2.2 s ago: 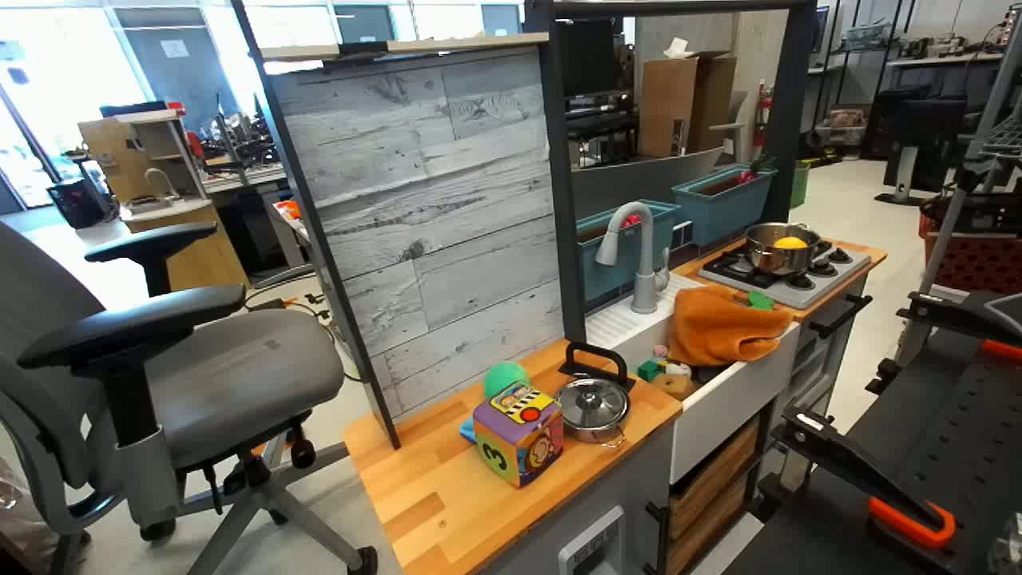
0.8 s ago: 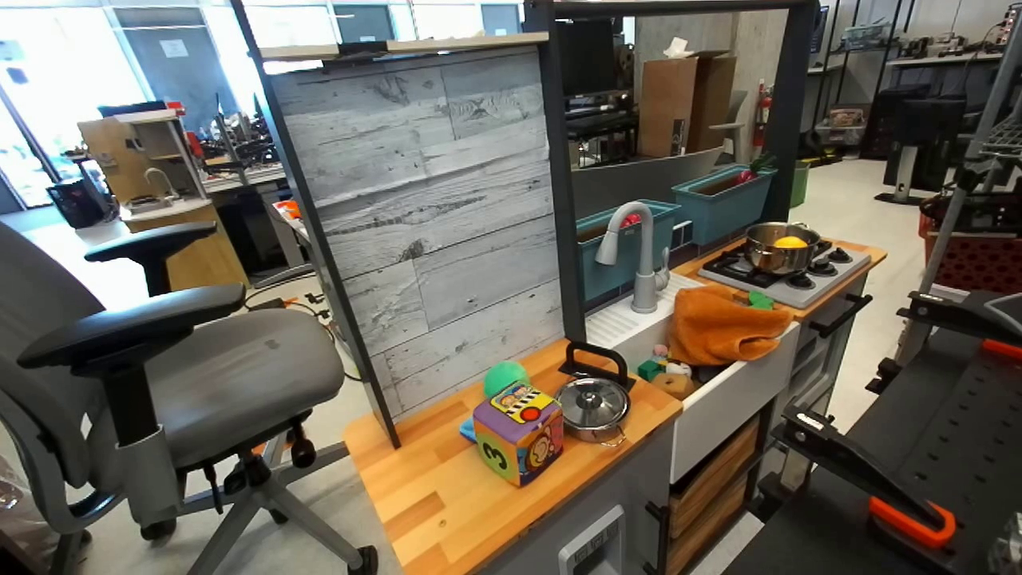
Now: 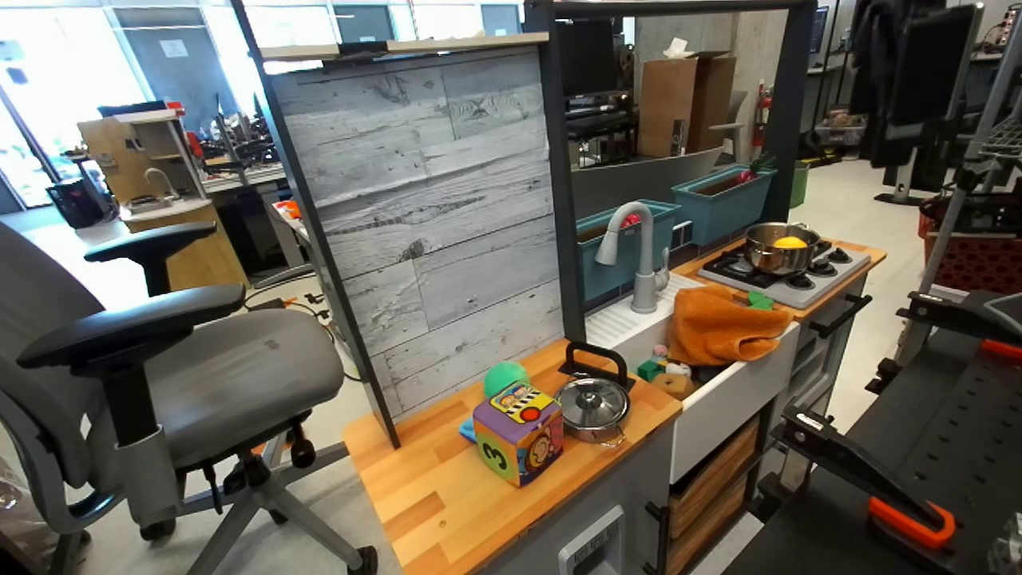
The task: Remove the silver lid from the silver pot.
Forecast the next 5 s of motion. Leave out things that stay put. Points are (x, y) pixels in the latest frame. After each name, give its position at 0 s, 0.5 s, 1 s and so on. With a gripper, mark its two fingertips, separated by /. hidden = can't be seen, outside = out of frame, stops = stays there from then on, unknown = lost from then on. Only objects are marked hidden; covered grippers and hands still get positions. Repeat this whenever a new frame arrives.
silver lid: (592, 401) (592, 401) (592, 401) (592, 401) (592, 401) (591, 399) (588, 396) (586, 393) (586, 382) stops
gripper: (861, 114)/(884, 163) (769, 184)/(779, 236) (720, 257)/(727, 309) (670, 346)/(667, 398) (631, 375)/(625, 427) (608, 369)/(600, 420) (603, 374)/(595, 424) (592, 389)/(587, 423) (588, 383)/(584, 407) (592, 347)/(588, 369) (608, 342)/(602, 364)

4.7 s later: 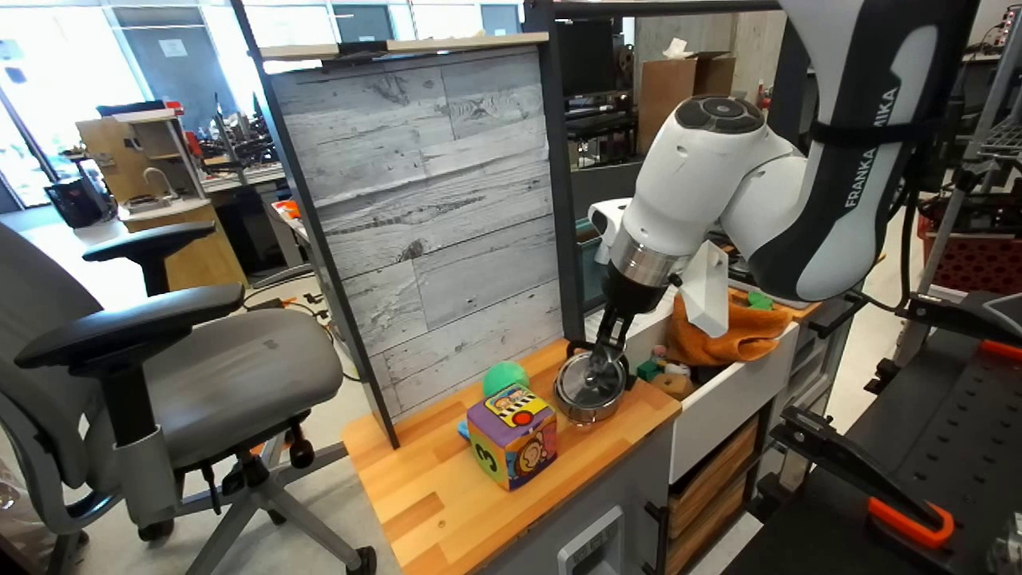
silver lid: (591, 380) (588, 383) (588, 383) (588, 381) (587, 379) (582, 378) (584, 372) (593, 353) (593, 356) (594, 361) (590, 390)
gripper: (601, 338)/(596, 360) (614, 348)/(608, 374) (609, 353)/(601, 402) (594, 356)/(586, 407) (578, 361)/(573, 390) (575, 364)/(572, 373) (575, 361)/(573, 371) (584, 339)/(582, 348) (592, 350)/(591, 362) (582, 347)/(580, 359) (578, 375)/(577, 389)

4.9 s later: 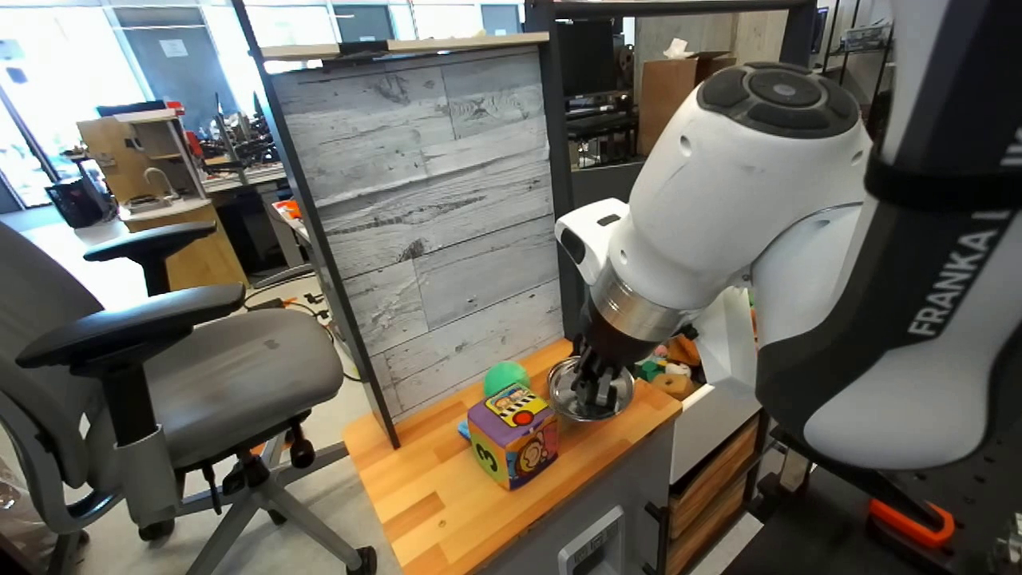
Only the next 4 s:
gripper: (579, 373)/(578, 387) (573, 386)/(570, 399) (575, 379)/(571, 392) (582, 379)/(577, 390) (595, 364)/(581, 389) (617, 353)/(592, 403) (746, 380)/(734, 419) (751, 391)/(740, 430) (751, 391)/(740, 430)

